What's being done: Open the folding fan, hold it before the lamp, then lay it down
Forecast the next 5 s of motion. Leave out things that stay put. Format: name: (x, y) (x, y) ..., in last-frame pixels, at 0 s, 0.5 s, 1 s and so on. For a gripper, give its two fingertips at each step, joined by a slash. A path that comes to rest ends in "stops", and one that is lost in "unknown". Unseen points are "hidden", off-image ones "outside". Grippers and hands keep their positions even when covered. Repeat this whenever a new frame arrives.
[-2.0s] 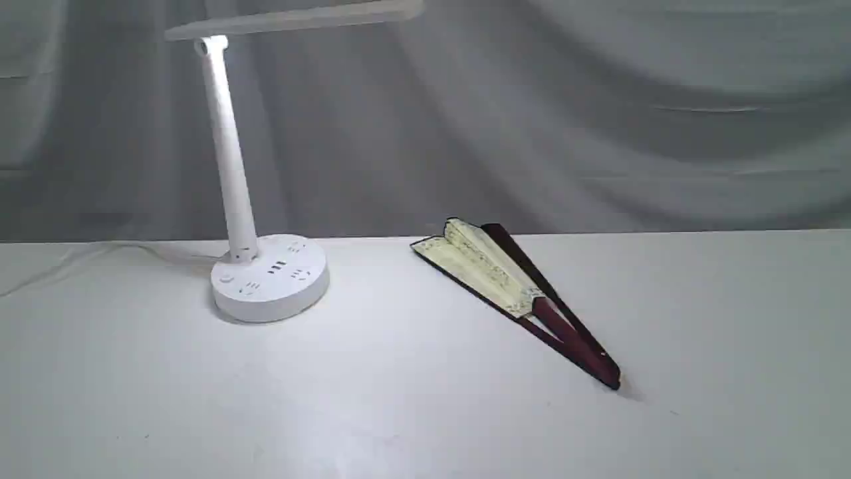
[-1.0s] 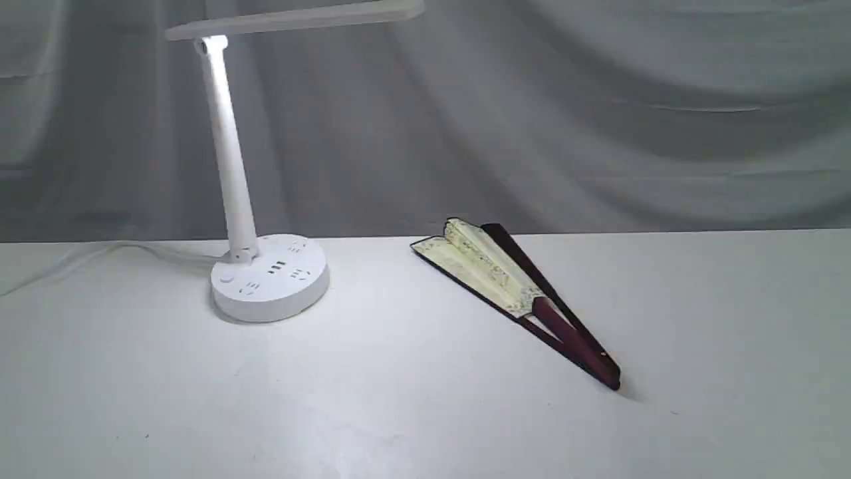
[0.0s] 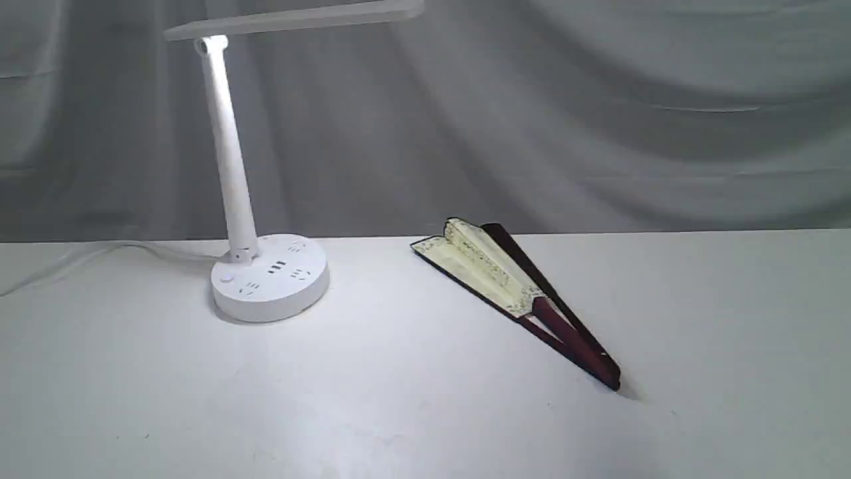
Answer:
paper folding fan: (513, 291) (513, 291) (513, 291) (513, 291) (512, 291) (509, 291) (507, 290) (507, 289) (516, 301) (519, 334) (518, 351)
robot's left gripper: outside outside (79, 352)/(79, 352) (148, 359)/(148, 359) (192, 371)/(192, 371) stops
robot's right gripper: outside outside (796, 266)/(801, 266) (710, 310)/(739, 311) (615, 296)/(636, 303) (574, 329)/(595, 332) (553, 333)/(574, 333) (548, 348)/(569, 347) (556, 365)/(577, 362) (558, 414)/(580, 413) (572, 472)/(595, 470)

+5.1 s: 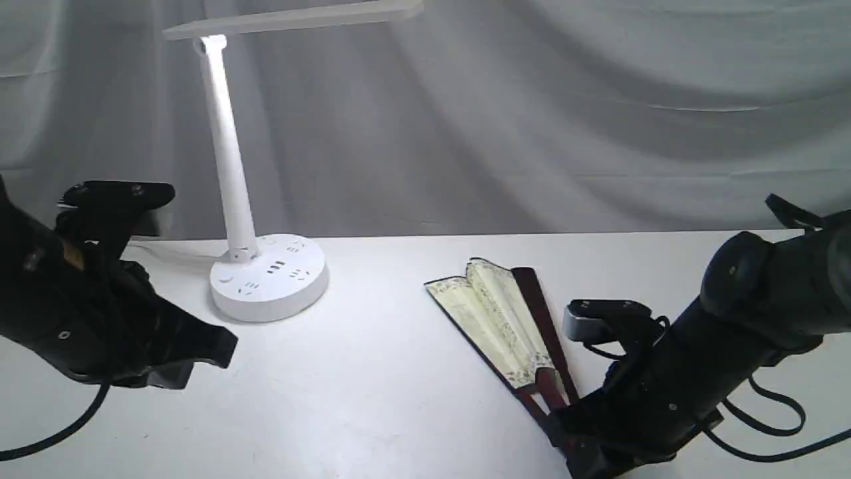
paper folding fan: (517, 354) (517, 354) (515, 358) (513, 362) (510, 364) (506, 364) (495, 363) (476, 361) (482, 319) (496, 308) (507, 328)
robot's left gripper: (191, 376)/(191, 376) (191, 376)/(191, 376) (191, 376)/(191, 376) (191, 376)/(191, 377) (191, 376)/(191, 377) (191, 376)/(191, 377) (191, 376)/(191, 377) (191, 376)/(191, 376) (193, 372)/(193, 372) (207, 329)/(207, 329) (211, 337)/(211, 337)
robot's right gripper: (573, 474)/(596, 471) (576, 459)/(600, 458) (570, 441)/(594, 442) (581, 383)/(604, 388) (540, 365)/(577, 382) (522, 364)/(554, 380) (514, 367)/(539, 381) (506, 374)/(513, 379) (490, 311)/(492, 316) (519, 325)/(521, 329) (540, 340)/(543, 345)

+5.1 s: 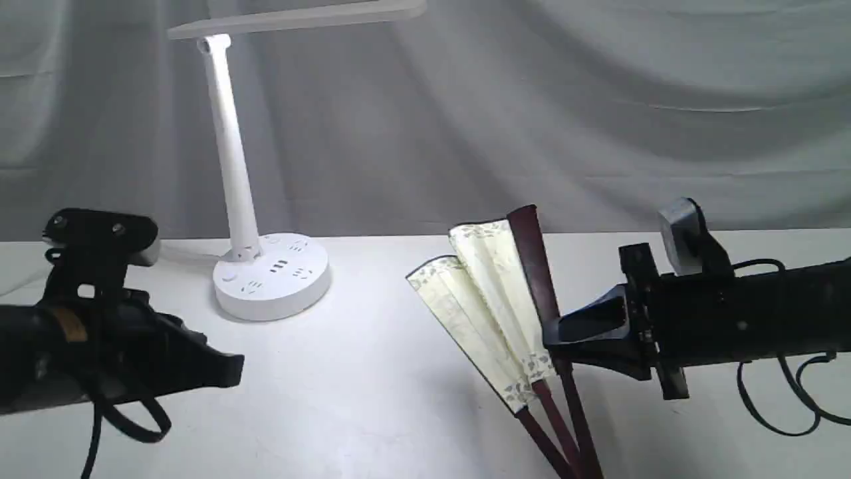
paper folding fan: (509, 333) (511, 315) (510, 314) (509, 313) (509, 313) (509, 313) (509, 313) (509, 313) (509, 312) (509, 310) (516, 321)
robot's left gripper: (208, 347)/(208, 347) (224, 304)/(224, 304) (272, 316)/(272, 316) (308, 359)/(327, 331) (384, 344)/(397, 303) (447, 338)/(459, 296) (470, 346)/(481, 302) (462, 339)/(471, 294) (472, 316)/(478, 270) (475, 296)/(476, 290) (481, 292)/(481, 290)
robot's right gripper: (542, 338)/(545, 344) (546, 322)/(548, 327) (546, 324)/(548, 329) (546, 325)/(548, 329) (546, 325)/(549, 329) (546, 325)/(549, 329) (546, 325)/(549, 329) (546, 325)/(549, 329) (546, 325)/(549, 329) (546, 325)/(549, 329) (541, 314)/(551, 332)

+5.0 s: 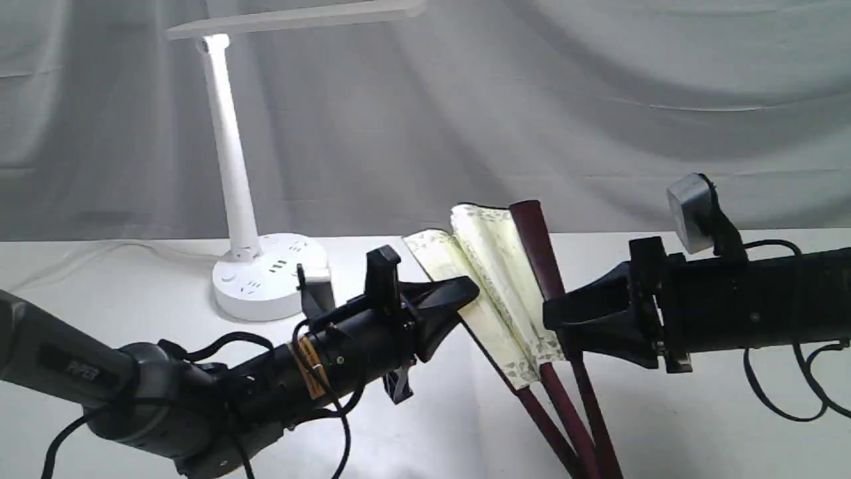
paper folding fan: (516, 321) (539, 326) (539, 326) (539, 326) (525, 330) (521, 319) (521, 291) (527, 279) (590, 278) (606, 280) (603, 259)
robot's left gripper: (481, 292)/(481, 290) (512, 289)/(512, 288) (509, 290)/(509, 288) (513, 291)/(513, 290) (497, 297)/(497, 296) (488, 289)/(488, 288) (467, 252)/(467, 251) (424, 263)/(423, 262) (431, 261)/(431, 260) (433, 259)/(432, 257) (409, 248)/(408, 246)
robot's right gripper: (541, 314)/(551, 332) (539, 298)/(549, 317) (541, 286)/(552, 304) (542, 281)/(553, 299) (544, 284)/(557, 301) (549, 276)/(552, 281) (564, 246)/(566, 251) (622, 237)/(625, 244) (723, 270)/(726, 279) (756, 282)/(757, 292) (796, 273)/(796, 284)

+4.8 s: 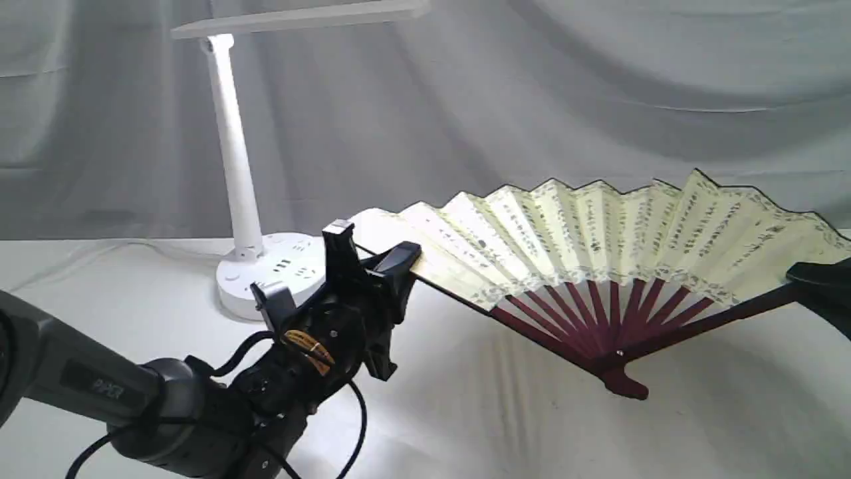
paper folding fan: (606, 263) (598, 253) (579, 250) (566, 250) (562, 249) (558, 249) (544, 228) (520, 203) (495, 193) (473, 166) (442, 141)
robot's left gripper: (415, 250)/(415, 248) (398, 254)/(397, 252) (363, 250)/(362, 247) (352, 252)/(350, 248) (342, 255)/(341, 251) (342, 255)/(340, 250) (330, 230)/(327, 223) (295, 211)/(291, 203) (269, 201)/(264, 194) (244, 196)/(238, 189) (208, 177)/(202, 170)
robot's right gripper: (791, 274)/(791, 285) (807, 273)/(807, 285) (807, 283)/(806, 295) (813, 298)/(812, 310) (809, 307)/(809, 320) (810, 305)/(810, 317) (807, 290)/(805, 302) (761, 259)/(760, 270) (737, 252)/(735, 264) (705, 232)/(704, 244) (666, 184)/(665, 195)

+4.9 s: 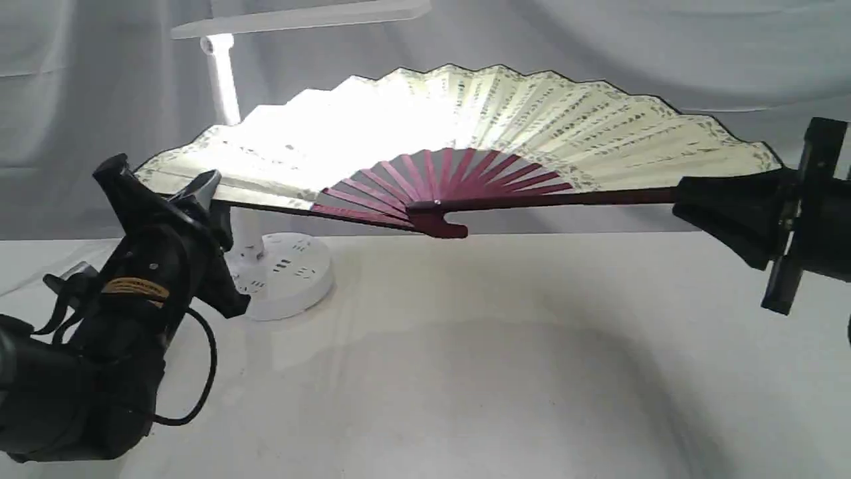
paper folding fan: (448, 145) (416, 124) (418, 92) (418, 92) (418, 92) (418, 92) (418, 92) (418, 92) (418, 95) (425, 146) (434, 208)
robot's left gripper: (217, 184)/(211, 176) (186, 160)/(179, 152) (173, 133)/(165, 125) (173, 132)/(165, 125) (173, 132)/(165, 125) (173, 132)/(165, 125) (173, 132)/(165, 125) (173, 132)/(165, 125) (173, 132)/(166, 124) (177, 154)/(171, 146) (210, 210)/(205, 202)
robot's right gripper: (676, 193)/(675, 204) (647, 177)/(646, 188) (656, 139)/(655, 151) (656, 138)/(655, 150) (656, 138)/(655, 150) (656, 138)/(655, 150) (656, 138)/(655, 150) (656, 138)/(655, 150) (657, 140)/(656, 152) (653, 167)/(653, 179) (659, 249)/(661, 262)

